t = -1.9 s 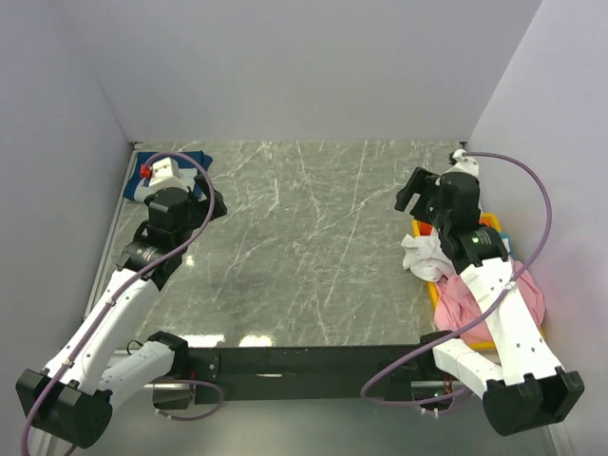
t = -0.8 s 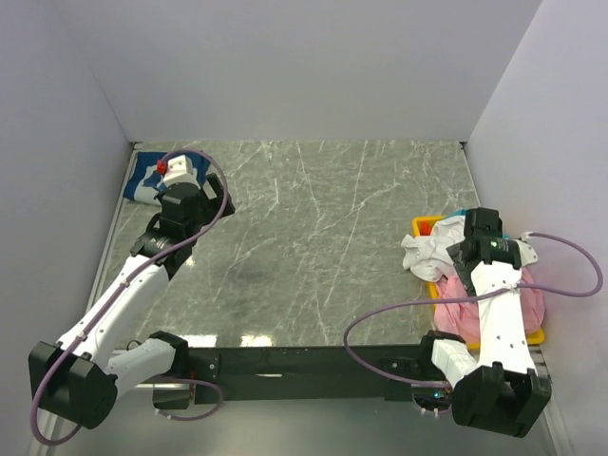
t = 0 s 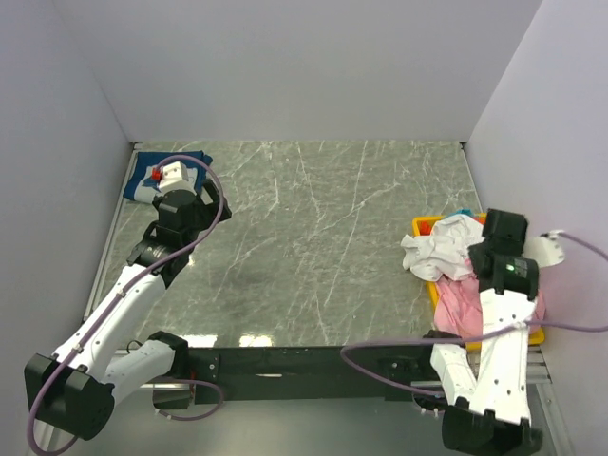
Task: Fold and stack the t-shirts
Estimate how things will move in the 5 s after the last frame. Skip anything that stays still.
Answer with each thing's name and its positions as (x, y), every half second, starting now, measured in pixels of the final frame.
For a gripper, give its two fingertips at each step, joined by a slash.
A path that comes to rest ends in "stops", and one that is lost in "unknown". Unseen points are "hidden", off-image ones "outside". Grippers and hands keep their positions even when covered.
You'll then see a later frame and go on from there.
pink t-shirt: (487, 299) (499, 255) (460, 182) (357, 129) (335, 176) (336, 218) (336, 218) (336, 218) (336, 218) (341, 213) (339, 213)
robot's left gripper: (193, 210)/(224, 199) (198, 210)/(229, 199) (199, 209)/(230, 198) (198, 204)/(229, 194) (185, 208)/(217, 195) (212, 221)/(241, 213) (257, 246)/(278, 249) (272, 281)/(294, 291) (272, 290)/(295, 299) (285, 291)/(285, 291) (277, 219)/(277, 219)
robot's right gripper: (484, 258)/(484, 258) (558, 169)/(558, 169) (506, 39)/(506, 39) (355, 5)/(355, 5) (379, 54)/(389, 62) (345, 204)/(366, 214) (353, 223)/(374, 233) (349, 225)/(368, 236) (357, 222)/(376, 234) (360, 221)/(378, 234) (360, 234)/(377, 242)

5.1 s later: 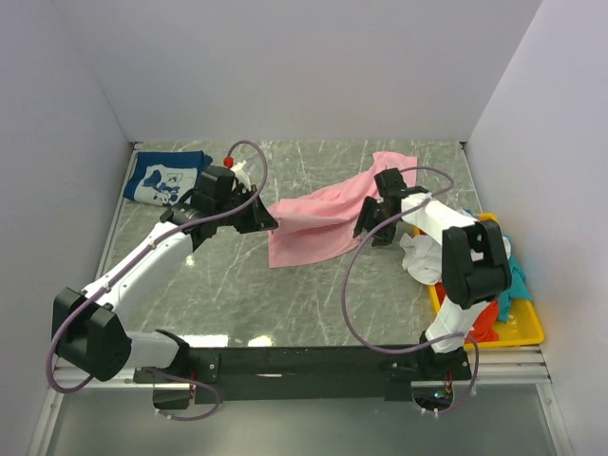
pink t-shirt: (337, 213) (337, 213) (321, 195) (304, 178) (294, 170) (322, 206) (318, 232) stops
robot's left gripper: (276, 224)/(276, 224) (267, 217)/(267, 217) (263, 210)/(263, 210) (226, 173)/(226, 173) (181, 153)/(181, 153) (206, 174)/(206, 174) (227, 218)/(227, 218) (226, 218)/(226, 218) (225, 219)/(225, 219) (188, 224)/(196, 215) (188, 252)/(196, 241)
robot's right gripper: (355, 236)/(372, 244) (353, 236)/(368, 240) (353, 244)/(359, 245) (364, 195)/(364, 195) (429, 110)/(429, 110) (386, 130)/(399, 134) (351, 239)/(362, 241) (350, 244)/(358, 247) (349, 247)/(349, 247) (369, 230)/(369, 230) (376, 236)/(376, 236)

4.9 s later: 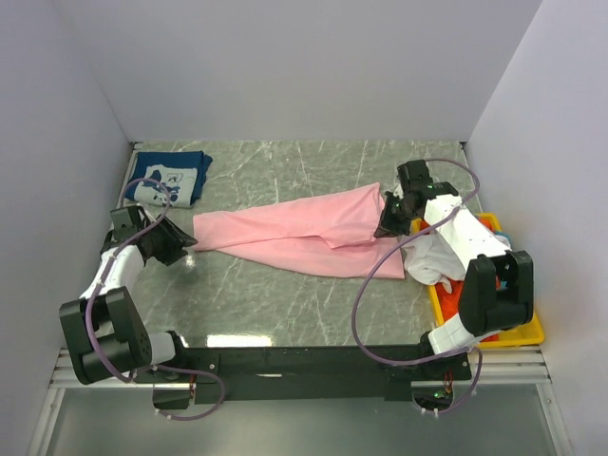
pink t-shirt: (315, 233) (315, 233) (315, 233) (315, 233) (313, 230) (299, 205) (289, 165) (282, 196) (295, 114) (286, 136) (287, 214)
robot's left gripper: (187, 251)/(196, 241) (190, 255)/(199, 246) (192, 254)/(199, 246) (198, 247)/(201, 244) (200, 239)/(200, 239) (171, 152)/(171, 152) (91, 105)/(91, 105) (164, 107)/(164, 107) (133, 74)/(133, 74) (62, 89)/(62, 89) (158, 133)/(159, 131)
robot's right gripper: (376, 235)/(376, 235) (374, 235)/(374, 235) (374, 235)/(374, 235) (373, 236)/(373, 236) (374, 226)/(374, 226) (402, 143)/(402, 143) (498, 88)/(498, 88) (405, 92)/(405, 92) (441, 59)/(441, 59) (502, 30)/(502, 30) (405, 77)/(405, 77)

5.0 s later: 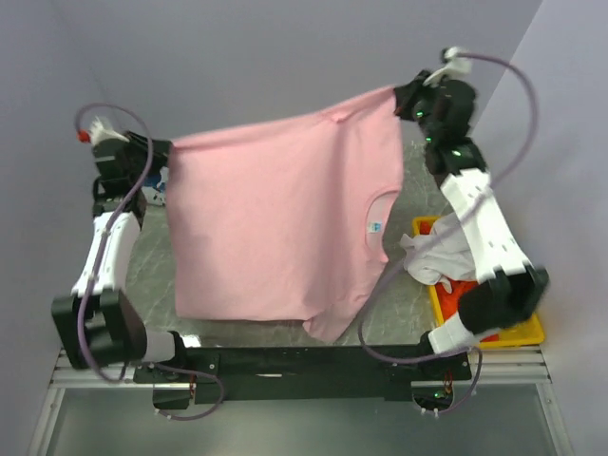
pink t-shirt: (287, 220) (296, 261) (296, 261) (296, 261) (295, 254) (300, 229) stops
robot's left gripper: (164, 145)/(167, 141) (197, 181)/(213, 164) (212, 209)/(228, 193) (232, 225)/(247, 209) (239, 209)/(253, 193) (244, 186)/(257, 173) (237, 166)/(253, 154) (194, 222)/(204, 216) (186, 245)/(191, 241) (187, 256)/(193, 252) (187, 256)/(194, 252)
robot's right gripper: (397, 88)/(397, 88) (364, 156)/(384, 162) (352, 210)/(372, 216) (352, 232)/(370, 238) (348, 231)/(366, 237) (351, 207)/(368, 214) (345, 202)/(362, 209) (342, 191)/(359, 198) (333, 208)/(350, 213) (332, 213)/(348, 218) (334, 218)/(351, 222)

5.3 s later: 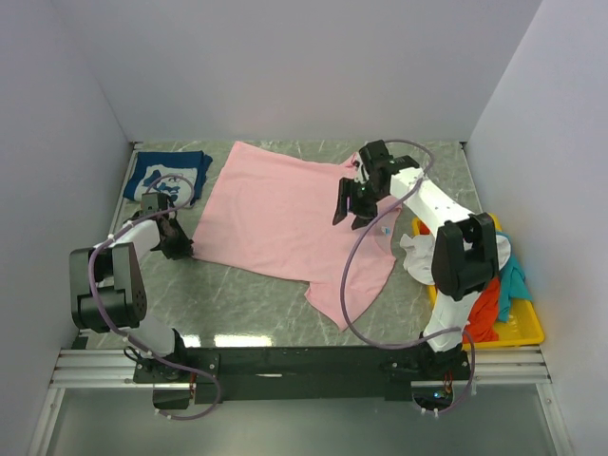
robot's left gripper: (190, 254)/(192, 253) (194, 251)/(194, 251) (195, 251)/(195, 251) (194, 251)/(194, 251) (194, 252)/(194, 252) (189, 251)/(189, 251) (185, 250)/(185, 250) (193, 232)/(193, 232) (204, 215)/(204, 215) (206, 198)/(206, 198) (209, 192)/(210, 192)
robot's right gripper: (333, 224)/(351, 228) (340, 280)/(358, 281) (344, 320)/(359, 320) (338, 331)/(354, 329) (349, 331)/(349, 331) (358, 334)/(358, 334) (362, 332)/(362, 332) (366, 305)/(366, 305) (375, 273)/(375, 273) (379, 258)/(379, 258) (375, 243)/(375, 243)

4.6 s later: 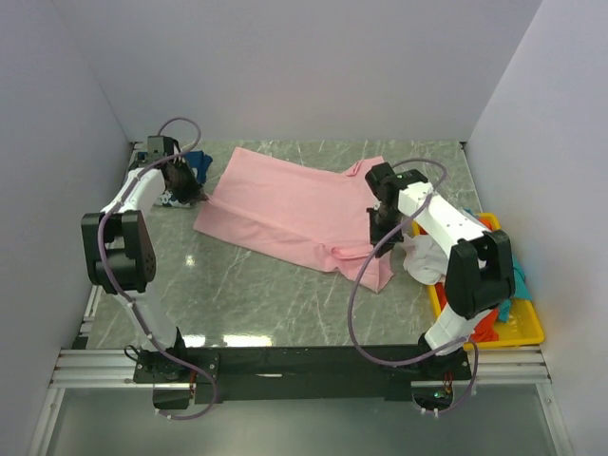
pink t-shirt: (301, 215) (301, 213) (301, 211) (301, 211) (301, 211) (301, 212) (301, 213) (301, 213) (300, 215) (295, 229) (294, 249)
robot's left gripper: (207, 198)/(207, 198) (207, 193)/(212, 190) (218, 198)/(235, 188) (219, 225)/(237, 214) (218, 224)/(235, 214) (215, 222)/(233, 213) (215, 220)/(234, 210) (225, 203)/(243, 193) (230, 215)/(247, 204) (220, 238)/(239, 225) (212, 270)/(231, 254)
robot's right gripper: (378, 255)/(378, 255) (374, 242)/(374, 242) (363, 232)/(379, 233) (370, 278)/(384, 280) (370, 280)/(380, 282) (381, 285)/(381, 285) (379, 281)/(392, 282) (352, 242)/(363, 244) (345, 253)/(354, 255) (347, 267)/(356, 269) (357, 294)/(367, 295)

